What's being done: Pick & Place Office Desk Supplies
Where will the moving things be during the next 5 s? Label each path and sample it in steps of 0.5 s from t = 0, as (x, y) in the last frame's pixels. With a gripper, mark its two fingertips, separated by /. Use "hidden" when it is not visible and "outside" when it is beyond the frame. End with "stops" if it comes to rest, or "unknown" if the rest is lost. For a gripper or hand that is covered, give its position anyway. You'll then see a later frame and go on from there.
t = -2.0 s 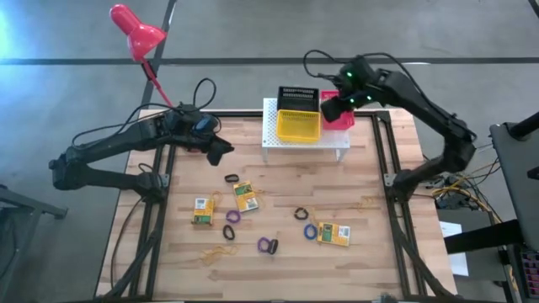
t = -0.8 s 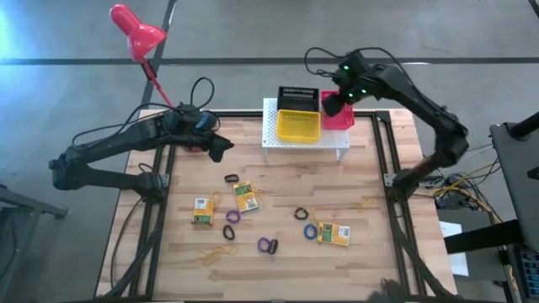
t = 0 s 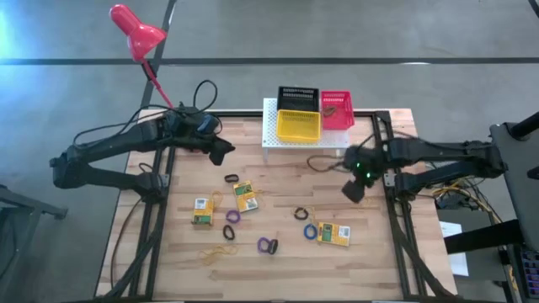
yellow rubber band: (365, 203) (365, 203) (365, 203) hidden hidden hidden (277, 148) (273, 145) (275, 147) (276, 134) (303, 105)
robot's left gripper: (232, 145)/(235, 149) (235, 146)/(239, 150) (235, 146)/(239, 150) (235, 146)/(239, 150) (236, 147)/(239, 151) (272, 145)/(273, 152) (281, 142)/(281, 154) (276, 138)/(278, 145) (277, 145)/(277, 145) (272, 136)/(272, 136) (303, 94)/(303, 94)
robot's right gripper: (347, 196)/(352, 190) (356, 204)/(361, 199) (357, 204)/(359, 200) (358, 204)/(358, 203) (340, 200)/(340, 200) (304, 178)/(304, 178) (278, 148)/(278, 148) (273, 141)/(273, 141) (276, 142)/(276, 142) (315, 141)/(318, 134) (343, 141)/(348, 136)

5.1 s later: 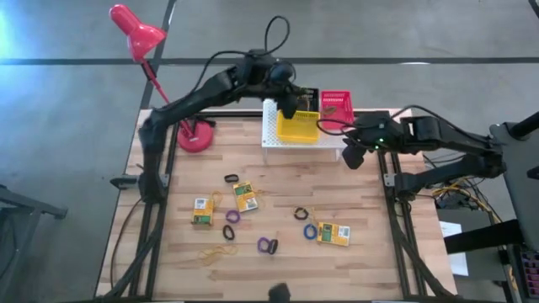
yellow rubber band: (307, 100) hidden hidden (291, 104) stops
yellow crayon box: (334, 234) (334, 234) (334, 234) (334, 234) (334, 234) (334, 234) (332, 233) (319, 225) (316, 221) stops
blue hair tie: (310, 231) (310, 231) (310, 231) (310, 231) (310, 231) (310, 231) (308, 231) (297, 227) (293, 226) stops
robot's left gripper: (304, 90)/(304, 90) (300, 84)/(301, 84) (285, 85)/(289, 89) (269, 69)/(275, 77) (238, 95)/(241, 103) (229, 137)/(231, 143) (239, 173)/(241, 179) (249, 191)/(253, 195) (277, 217)/(279, 219) (302, 227)/(303, 227) (303, 224)/(303, 225)
robot's right gripper: (343, 141)/(347, 136) (348, 143)/(351, 140) (343, 144)/(345, 140) (323, 156)/(327, 151) (317, 191)/(322, 184) (329, 221)/(332, 212) (343, 241)/(342, 232) (313, 227)/(312, 219) (317, 218)/(318, 211) (328, 222)/(333, 217) (326, 220)/(331, 217)

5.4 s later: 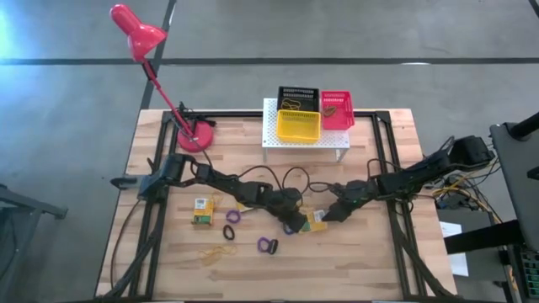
yellow crayon box: (312, 221) (310, 221) (307, 221) (306, 221) (305, 222) (304, 222) (303, 222) (308, 233) (313, 242) stops
blue hair tie: (289, 227) (286, 227) (283, 225) (281, 225) stops
robot's left gripper: (298, 223)/(299, 223) (299, 222)/(299, 222) (291, 226)/(292, 226) (290, 225)/(290, 225) (291, 227)/(291, 227) (292, 225)/(292, 225) (302, 220)/(302, 220) (311, 214)/(312, 214) (290, 206)/(290, 206) (282, 215)/(282, 215) (267, 218)/(267, 218)
robot's right gripper: (321, 220)/(325, 217) (318, 220)/(323, 218) (321, 217)/(327, 214) (314, 221)/(320, 219) (313, 223)/(319, 221) (311, 222)/(316, 221) (308, 217)/(312, 217) (298, 221)/(302, 217) (302, 220)/(304, 214) (313, 241)/(308, 231) (307, 241)/(303, 233)

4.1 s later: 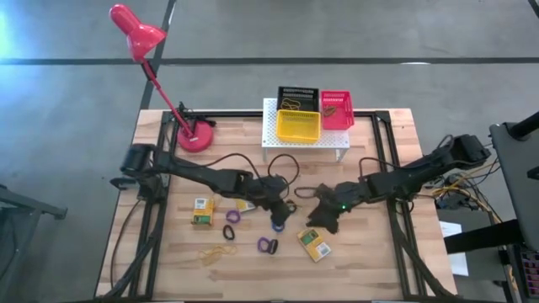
yellow crayon box: (314, 244) (315, 244) (315, 243) (315, 235) (313, 207) (310, 184) (309, 184) (308, 181) (308, 136) (309, 111) (298, 126)
robot's left gripper: (289, 210)/(289, 210) (275, 216)/(275, 217) (267, 218)/(267, 218) (272, 206)/(272, 206) (297, 178)/(299, 186) (300, 173)/(305, 188) (307, 177)/(309, 188) (307, 189)/(307, 190) (306, 135)/(307, 136) (306, 111)/(307, 113) (296, 115)/(297, 117)
robot's right gripper: (307, 227)/(308, 219) (308, 240)/(304, 230) (307, 239)/(304, 234) (313, 224)/(313, 224) (319, 197)/(319, 197) (315, 179)/(315, 179) (312, 177)/(312, 177) (316, 176)/(316, 176) (352, 149)/(353, 147) stops

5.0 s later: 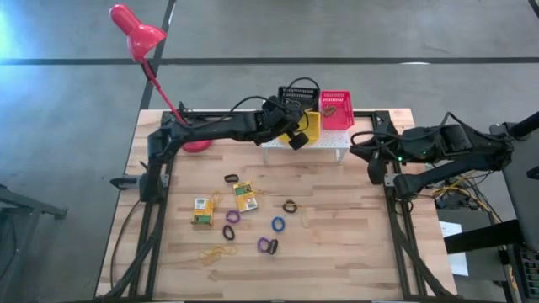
robot's left gripper: (296, 115)/(297, 117) (295, 113)/(297, 117) (298, 118)/(302, 124) (302, 118)/(310, 129) (294, 96)/(304, 109) (256, 129)/(264, 137) (245, 167)/(253, 172) (237, 169)/(243, 175) (237, 163)/(241, 171) stops
robot's right gripper: (350, 151)/(351, 149) (350, 151)/(350, 148) (349, 151)/(350, 148) (349, 151)/(350, 148) (346, 154)/(347, 151) (321, 191)/(322, 186) (298, 217)/(296, 208) (289, 218)/(288, 213) (285, 203)/(285, 203) (297, 127)/(298, 126) (333, 105)/(333, 105)

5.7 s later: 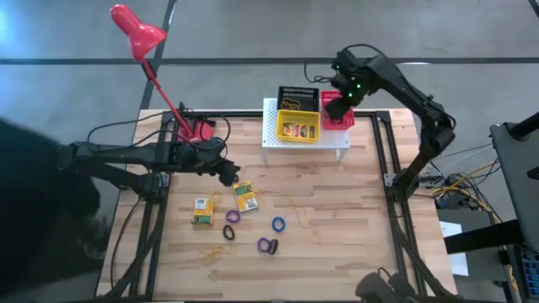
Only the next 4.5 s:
black hair tie: (232, 178) (232, 178) hidden hidden hidden (259, 146) hidden hidden hidden (288, 101)
robot's left gripper: (235, 163)/(241, 168) (226, 165)/(233, 168) (230, 169)/(234, 177) (226, 172)/(230, 184) (238, 175)/(238, 176) (274, 124)/(274, 124) (291, 101)/(292, 101) (288, 91)/(294, 95) (279, 84)/(286, 90) (236, 94)/(240, 101)
robot's right gripper: (339, 110)/(343, 107) (331, 112)/(337, 106) (326, 153)/(330, 147) (323, 156)/(326, 151) (321, 156)/(324, 152) (321, 153)/(324, 149) (320, 142)/(323, 138) (319, 144)/(323, 140) (306, 151)/(310, 147) (279, 183)/(281, 177)

